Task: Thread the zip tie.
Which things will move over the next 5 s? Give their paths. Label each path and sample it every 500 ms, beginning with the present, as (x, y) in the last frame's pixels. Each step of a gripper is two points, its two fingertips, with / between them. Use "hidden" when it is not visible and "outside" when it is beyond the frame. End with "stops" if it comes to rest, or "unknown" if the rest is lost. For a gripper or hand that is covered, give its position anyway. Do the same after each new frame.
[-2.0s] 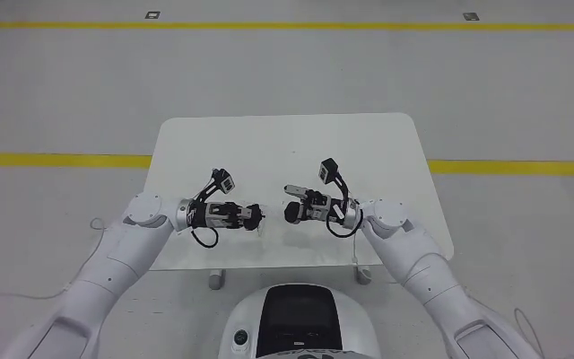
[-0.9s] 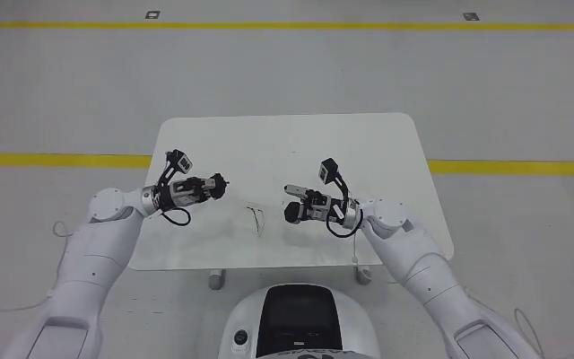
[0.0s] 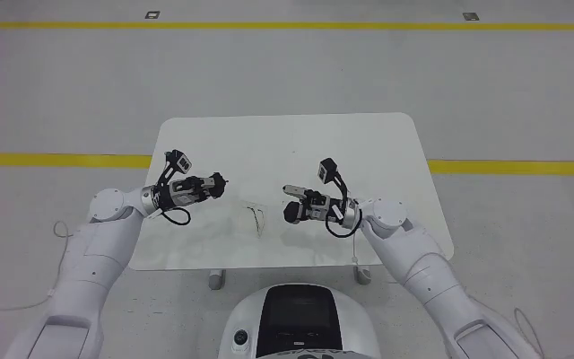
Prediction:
small black zip tie head: (225, 182) (225, 182) (229, 184) (227, 185) (213, 188) (202, 190) stops
robot's left gripper: (225, 181)/(225, 181) (225, 181)/(225, 181) (228, 184)/(228, 183) (226, 186)/(226, 185) (215, 188)/(215, 188) (199, 190)/(199, 190) stops
robot's right gripper: (285, 186)/(285, 212) (247, 199)/(280, 218) (245, 199)/(278, 217) (245, 199)/(278, 217) (245, 199)/(278, 217) (245, 199)/(278, 217) (240, 207)/(280, 213) (228, 212)/(272, 211) (225, 213)/(269, 206) (222, 217)/(267, 209) (218, 216)/(263, 207)

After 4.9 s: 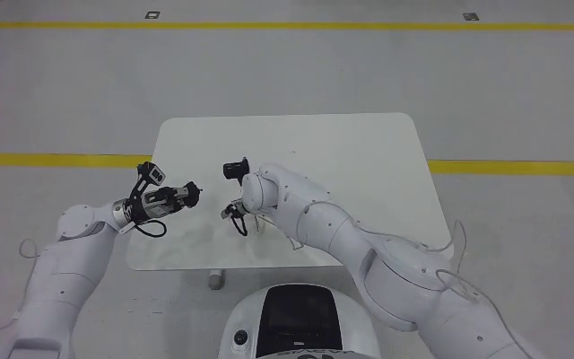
robot's right gripper: (218, 216)/(263, 207) (224, 217)/(260, 210) (248, 217)/(248, 217) (260, 220)/(260, 219) (261, 221)/(262, 221) (260, 226)/(263, 224) (260, 226)/(264, 225) (260, 226)/(269, 221) (261, 228)/(267, 225) (263, 225)/(263, 225) (261, 223)/(262, 223)

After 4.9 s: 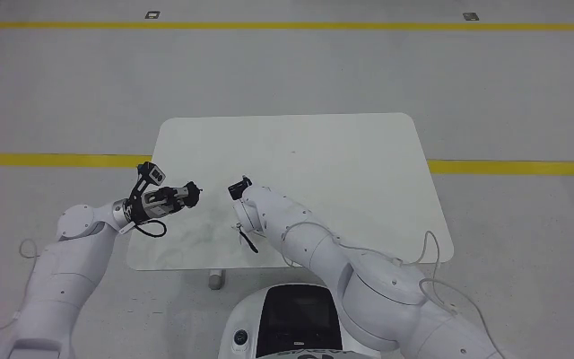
robot's right gripper: (261, 223)/(261, 223) (256, 227)/(269, 221) (259, 227)/(265, 224) (259, 226)/(262, 225) (261, 224)/(265, 222) (261, 226)/(267, 223) (260, 227)/(268, 224) (255, 226)/(265, 221) (252, 230)/(262, 225) stops

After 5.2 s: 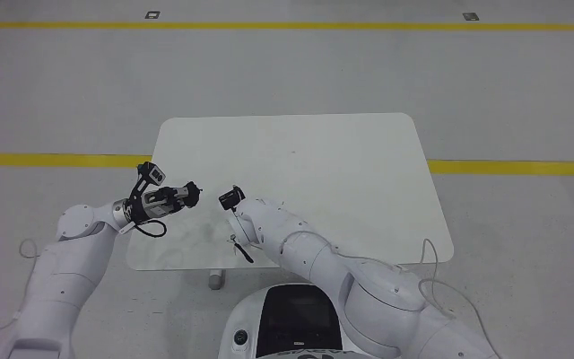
black zip tie: hidden hidden hidden hidden hidden hidden hidden hidden (244, 199) (247, 194) (249, 185)
robot's right gripper: (249, 232)/(258, 227) (249, 232)/(258, 227) (256, 229)/(256, 229) (253, 223)/(254, 223) (256, 218)/(256, 218) (254, 209)/(255, 209) (247, 208)/(247, 207) (244, 206)/(244, 206) (242, 203)/(242, 203) (252, 198)/(252, 198) (247, 182)/(248, 183)

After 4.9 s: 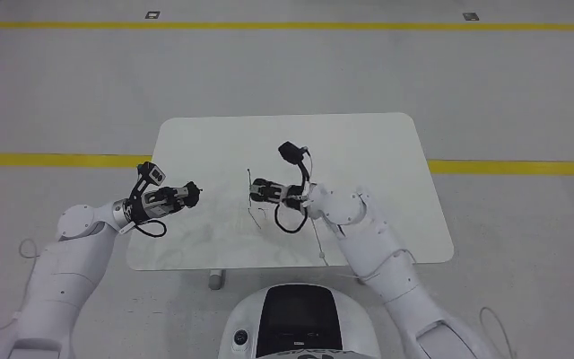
black zip tie: (250, 188) (244, 177) (238, 167) (231, 164) (222, 167) (215, 170) (212, 174) (211, 175) (207, 174) stops
robot's right gripper: (249, 187)/(249, 188) (246, 183)/(246, 184) (238, 167)/(239, 167) (236, 163)/(237, 163) (220, 168)/(221, 168) (216, 168)/(216, 168) (212, 172)/(212, 172) (212, 174)/(213, 174) (207, 172)/(208, 172) stops

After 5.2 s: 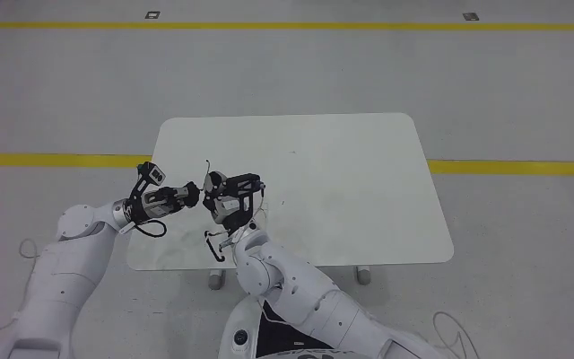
black zip tie: (205, 176) (204, 176) (204, 177) (205, 178) (205, 179) (204, 182) (203, 184) (202, 187) (201, 189) hidden hidden
robot's right gripper: (206, 174)/(207, 174) (204, 174)/(205, 174) (204, 175)/(205, 175) (205, 175)/(206, 175) (205, 177)/(206, 176) (204, 180)/(205, 179) (203, 181)/(204, 181) (202, 183)/(203, 183) (189, 180)/(214, 173) (199, 174)/(203, 173) (202, 175)/(203, 175)

